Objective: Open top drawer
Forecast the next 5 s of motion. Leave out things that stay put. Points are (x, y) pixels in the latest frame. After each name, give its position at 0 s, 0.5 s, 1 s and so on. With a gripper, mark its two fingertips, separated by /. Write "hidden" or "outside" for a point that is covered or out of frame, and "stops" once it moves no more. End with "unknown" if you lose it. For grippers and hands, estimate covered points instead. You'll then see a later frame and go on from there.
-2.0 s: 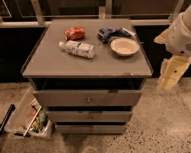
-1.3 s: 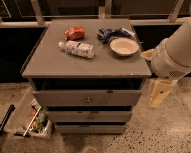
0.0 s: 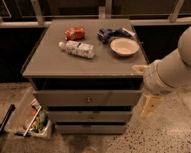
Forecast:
robot gripper with yellow fingers: (132, 67)/(143, 117) (131, 71)/(139, 116) (130, 75)/(137, 117) (128, 78)/(135, 118) (127, 81)/(132, 119) (124, 81)/(128, 119) (121, 82)/(125, 118) (120, 84)/(122, 119) (119, 85)/(121, 119) (119, 86)/(118, 112) (118, 89)/(117, 105)

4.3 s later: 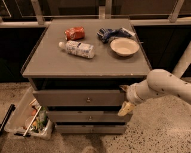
gray drawer with metal knob: (88, 91) (88, 92) (87, 94) (87, 95) (87, 96) (87, 97) (87, 97) (87, 99) (87, 100) stops
robot gripper with yellow fingers: (119, 86)/(119, 115) (118, 88)/(117, 107) (117, 91)/(116, 102) (117, 93)/(117, 103) (117, 94)/(117, 104) (117, 96)/(117, 110) (117, 94)/(121, 124) (118, 100)/(119, 116) (119, 103)/(118, 115) stops

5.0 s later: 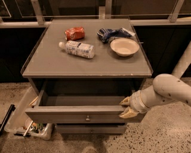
gray drawer with metal knob: (87, 101) (87, 101) (87, 102) (87, 104) (86, 107) (86, 109) (87, 110) (86, 111) (86, 111) (86, 112) (86, 114)
robot gripper with yellow fingers: (119, 104)/(119, 116) (120, 103)/(121, 121) (122, 101)/(127, 137) (122, 107)/(124, 128) (122, 114)/(123, 127) (123, 117)/(124, 130) (124, 120)/(124, 134) (124, 119)/(126, 137) (125, 117)/(131, 146) (127, 117)/(133, 152) (127, 124)/(135, 152)

